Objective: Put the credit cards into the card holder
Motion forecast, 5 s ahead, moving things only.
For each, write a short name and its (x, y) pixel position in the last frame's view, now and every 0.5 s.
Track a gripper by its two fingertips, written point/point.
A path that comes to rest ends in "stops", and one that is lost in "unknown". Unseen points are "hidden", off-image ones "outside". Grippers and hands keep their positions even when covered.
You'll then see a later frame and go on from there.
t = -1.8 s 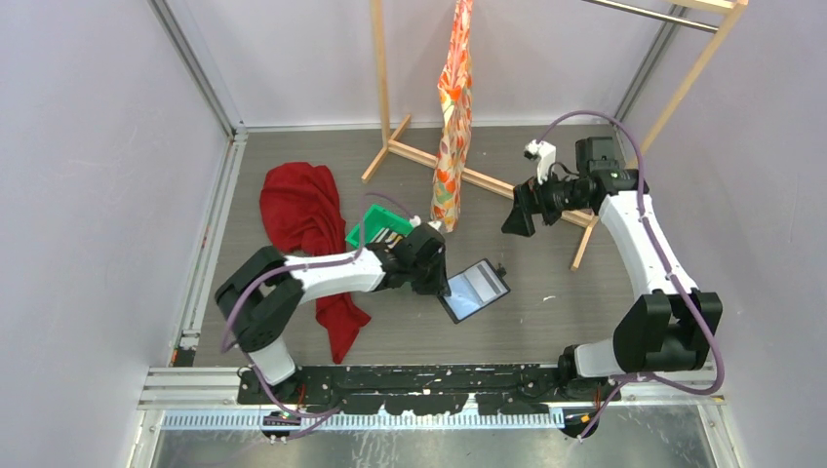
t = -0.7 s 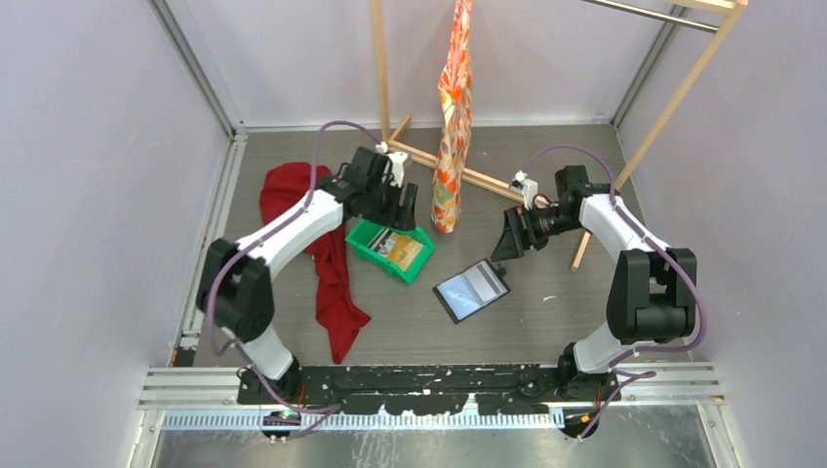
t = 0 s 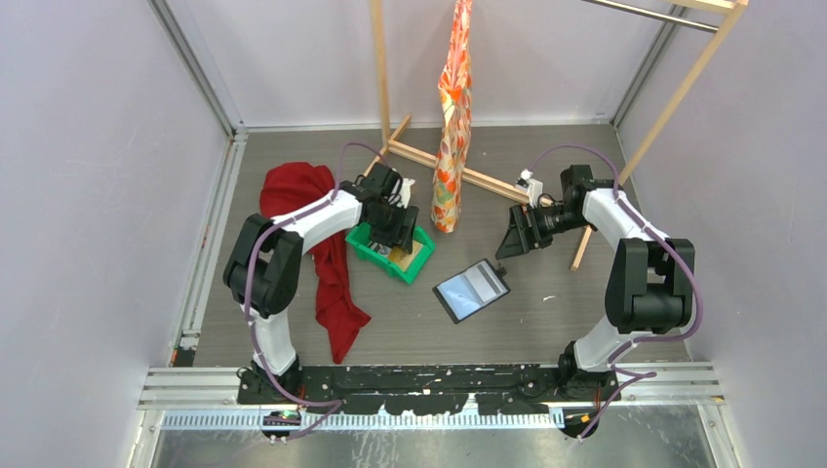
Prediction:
green plastic bin: (390, 249) (390, 249) (394, 252) (400, 254) (407, 256) (411, 257) (411, 257) (416, 258) (424, 260) (431, 261) (432, 262)
orange credit card: (404, 251) (404, 251) (410, 255) (416, 257) (423, 260) (428, 261) (428, 261) (432, 262) (441, 263) (448, 264) (451, 264)
robot's left gripper: (394, 247)/(411, 251) (395, 247)/(410, 251) (403, 251)/(411, 253) (408, 254)/(414, 255) (421, 255)/(425, 255) (416, 253)/(431, 250) (417, 256)/(438, 258) (416, 259)/(436, 261) (430, 263)/(442, 262) (441, 258)/(451, 255) (445, 257)/(455, 254)
robot's right gripper: (497, 256)/(513, 250) (498, 257)/(513, 251) (498, 257)/(513, 252) (498, 257)/(513, 251) (498, 257)/(513, 251) (498, 258)/(513, 252) (498, 258)/(513, 253) (498, 258)/(513, 253) (498, 258)/(513, 252) (484, 260)/(494, 255) (468, 270)/(469, 270)

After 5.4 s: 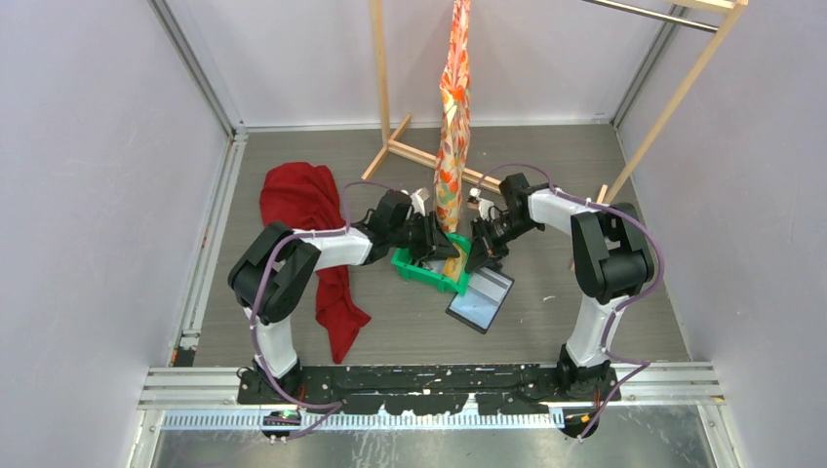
orange credit card: (454, 264) (455, 261) (431, 251) hidden hidden hidden (431, 250) stops
robot's left gripper: (453, 257)/(459, 254) (454, 259)/(454, 259) (429, 250)/(430, 251) (429, 246)/(430, 247) (439, 249)/(440, 250) (428, 256)/(429, 257) (428, 249)/(429, 249) stops
robot's right gripper: (466, 271)/(467, 271) (466, 270)/(468, 270) (466, 268)/(470, 267) (468, 259)/(471, 252) (471, 252)/(473, 243) (467, 249)/(474, 241) (441, 237)/(455, 238) (423, 241)/(442, 241) stops

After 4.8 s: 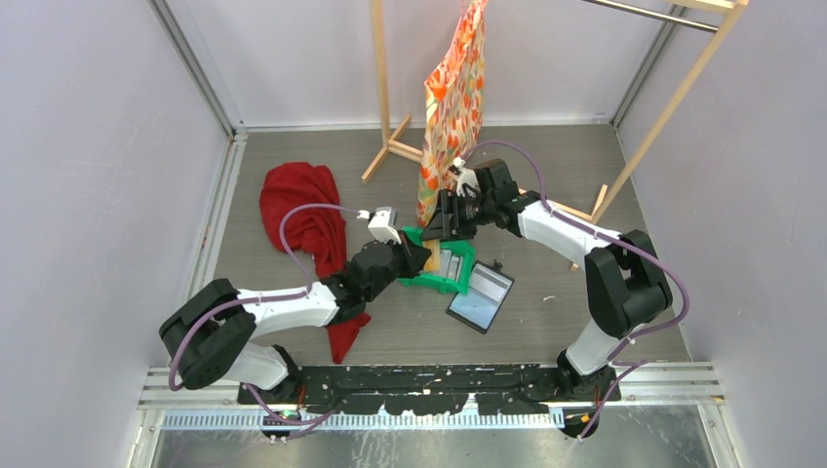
orange credit card: (432, 255) (431, 255) (430, 255) (431, 255) (433, 257) (438, 262) (442, 264) (437, 260) (425, 250) (429, 247) (449, 256)
robot's left gripper: (428, 250)/(429, 250) (426, 250)/(434, 250) (422, 256)/(436, 255) (425, 255)/(440, 254) (426, 254)/(439, 253) (427, 254)/(440, 253) (429, 256)/(438, 255) (423, 256)/(424, 256) (411, 241)/(412, 241) (418, 243)/(419, 244) (440, 249)/(441, 250)
robot's right gripper: (422, 239)/(436, 240) (422, 238)/(435, 239) (422, 239)/(436, 240) (422, 240)/(435, 241) (420, 241)/(436, 242) (422, 242)/(438, 242) (426, 243)/(437, 243) (432, 236)/(443, 235) (448, 247)/(458, 241) (455, 250)/(461, 237) (454, 257)/(457, 249)

